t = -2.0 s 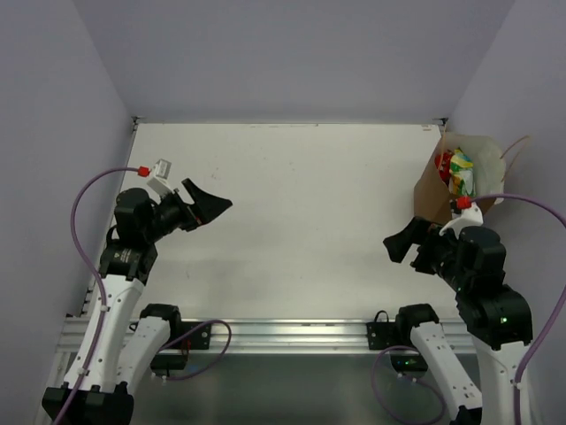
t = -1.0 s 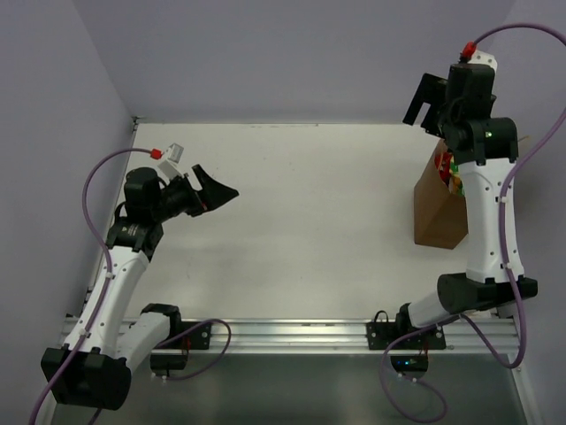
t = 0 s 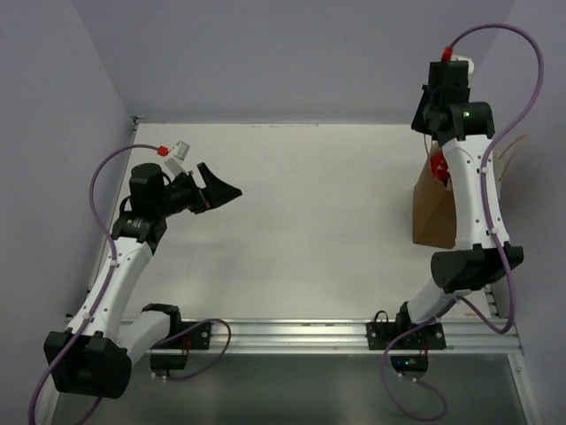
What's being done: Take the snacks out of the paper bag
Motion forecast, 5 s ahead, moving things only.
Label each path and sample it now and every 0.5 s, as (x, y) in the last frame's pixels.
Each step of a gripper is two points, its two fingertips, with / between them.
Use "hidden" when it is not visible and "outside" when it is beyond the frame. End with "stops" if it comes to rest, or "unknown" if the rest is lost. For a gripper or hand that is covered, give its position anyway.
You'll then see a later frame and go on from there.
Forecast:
brown paper bag: (453, 189) (412, 186) (352, 186) (326, 189) stops
green snack packet: hidden (416, 168) (352, 166) (327, 171) (328, 173) (328, 173) (328, 173) (328, 173) (328, 173) (329, 174) (328, 169)
large red Lorenz chip bag: (442, 173) (398, 168) (333, 168) (305, 175) stops
robot's left gripper: (223, 198)/(241, 192) (220, 195)/(237, 188) (214, 180)/(232, 173) (219, 178)/(235, 170) (258, 170)/(271, 164) (269, 146)/(289, 138) (273, 149)/(294, 140) (281, 148)/(300, 140) (282, 165)/(283, 164) (286, 163)/(286, 162) (289, 163)/(289, 163)
robot's right gripper: (424, 123)/(424, 123) (365, 127)/(365, 127) (302, 133)/(302, 133) (263, 144)/(268, 145) (286, 137)/(320, 138) (322, 148)/(358, 149) (316, 140)/(346, 138) (315, 142)/(341, 142) (310, 147)/(334, 146) (314, 174)/(338, 172) (327, 178)/(327, 178)

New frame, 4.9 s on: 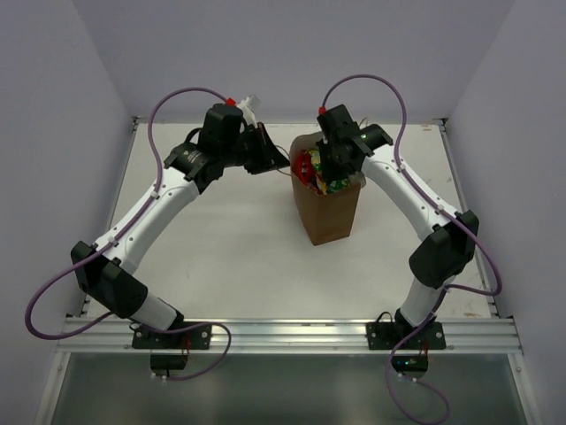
brown paper bag: (327, 189) (326, 189) (297, 192) (280, 194) (278, 195) stops
green snack packet: (328, 173) (328, 146) (362, 110) (383, 120) (377, 155) (372, 187) (369, 192) stops
yellow M&M's packet: (324, 185) (325, 184) (301, 192) (285, 196) (283, 197) stops
large red Lorenz chip bag: (306, 175) (305, 175) (278, 181) (261, 185) (259, 186) (256, 187) stops
small red snack packet: hidden (331, 178) (304, 182) (287, 184) (284, 185) (282, 185) (282, 185) (282, 185) (282, 185) (280, 188) hidden
robot's left gripper: (288, 163)/(289, 163) (288, 164)/(288, 164) (259, 161)/(259, 161) (247, 161)/(247, 161) (246, 162)/(247, 162) (245, 163)/(246, 162) (246, 165)/(247, 165) (244, 168)/(244, 168) (239, 169)/(239, 169) stops
robot's right gripper: (327, 179)/(328, 179) (324, 151)/(324, 151) (357, 101)/(357, 101) (400, 130)/(400, 130) (383, 186)/(383, 186) (373, 184)/(382, 185) (342, 144)/(372, 147) (264, 137)/(289, 131) (239, 161)/(260, 157) (251, 175)/(271, 171) (269, 196)/(289, 191)

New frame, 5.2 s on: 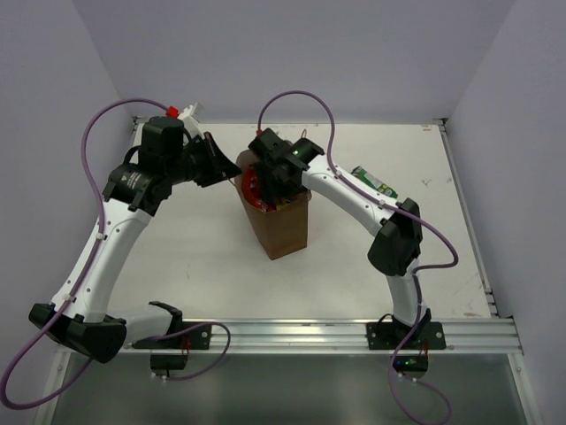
yellow M&M's packet: (281, 201) (281, 201) (280, 201) (279, 202) hidden hidden (295, 186) (341, 156) (382, 197) (386, 206) (393, 211)
robot's right gripper: (271, 199)/(291, 193) (269, 199)/(293, 192) (270, 200)/(296, 192) (273, 207)/(299, 199) (279, 206)/(293, 202) (283, 204)/(287, 203) (284, 175)/(288, 173) (356, 128)/(361, 128) (380, 191)/(384, 191) (373, 189)/(392, 193) (330, 150)/(353, 150)

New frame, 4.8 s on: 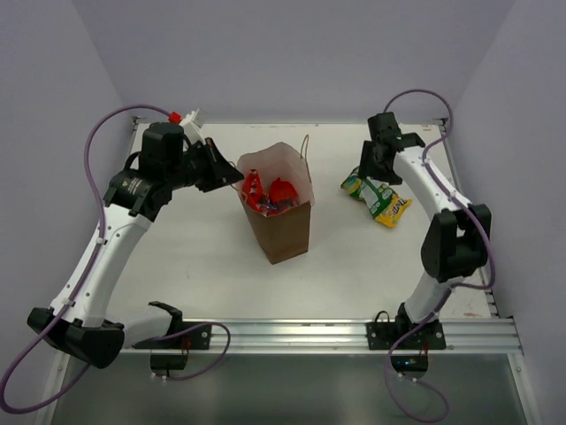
robot's left gripper: (242, 177)/(243, 177) (235, 186)/(235, 186) (230, 192)/(231, 192) (230, 193)/(231, 193) (232, 193)/(232, 192) stops
robot's right gripper: (366, 179)/(388, 183) (298, 128)/(324, 123) (239, 171)/(262, 163) (240, 185)/(261, 178) (247, 193)/(265, 187) (259, 210)/(279, 202) (249, 216)/(275, 204) (257, 211)/(260, 209) (265, 187)/(265, 187) (277, 151)/(277, 151) (241, 196)/(265, 185)

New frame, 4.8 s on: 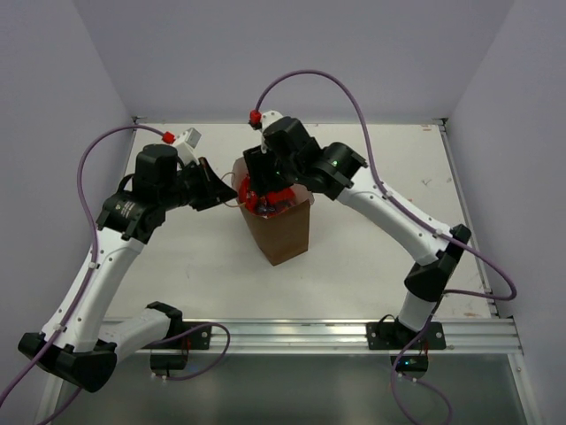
brown paper bag: (274, 204) (273, 204) (274, 204) (284, 208) (288, 215) (287, 215) stops
large red Lorenz chip bag: (251, 197) (252, 198) (255, 198) (271, 201) (287, 203) (311, 158) (366, 168) (396, 205) (376, 230) (390, 237) (402, 247)
small red snack packet: (279, 196) (279, 196) (280, 197) (291, 202) hidden (294, 212) stops
robot's right gripper: (251, 185)/(269, 177) (238, 200)/(261, 189) (246, 197)/(255, 193) (262, 193)/(262, 193) (278, 175)/(278, 175) (296, 129)/(296, 129) (412, 74)/(412, 74) (406, 165)/(406, 165) (393, 192)/(393, 192) (376, 180)/(397, 184) (324, 138)/(348, 136)

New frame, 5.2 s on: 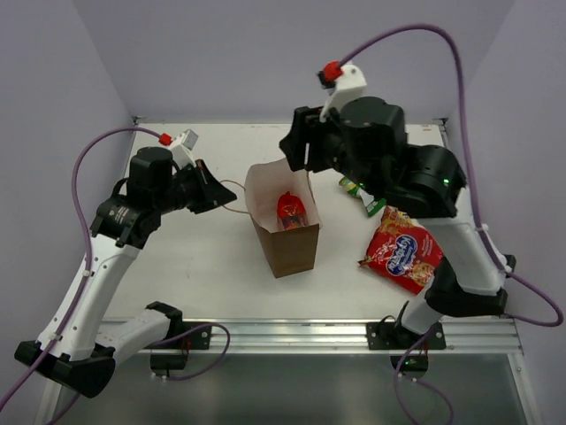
robot's right gripper: (280, 141)/(303, 136) (250, 194)/(264, 189) (276, 214)/(285, 211) (280, 224)/(291, 220) (277, 225)/(291, 220) (274, 226)/(293, 219) (274, 223)/(299, 214) (275, 232)/(301, 221) (278, 239)/(305, 226) (277, 241)/(301, 230) (284, 238)/(293, 233)

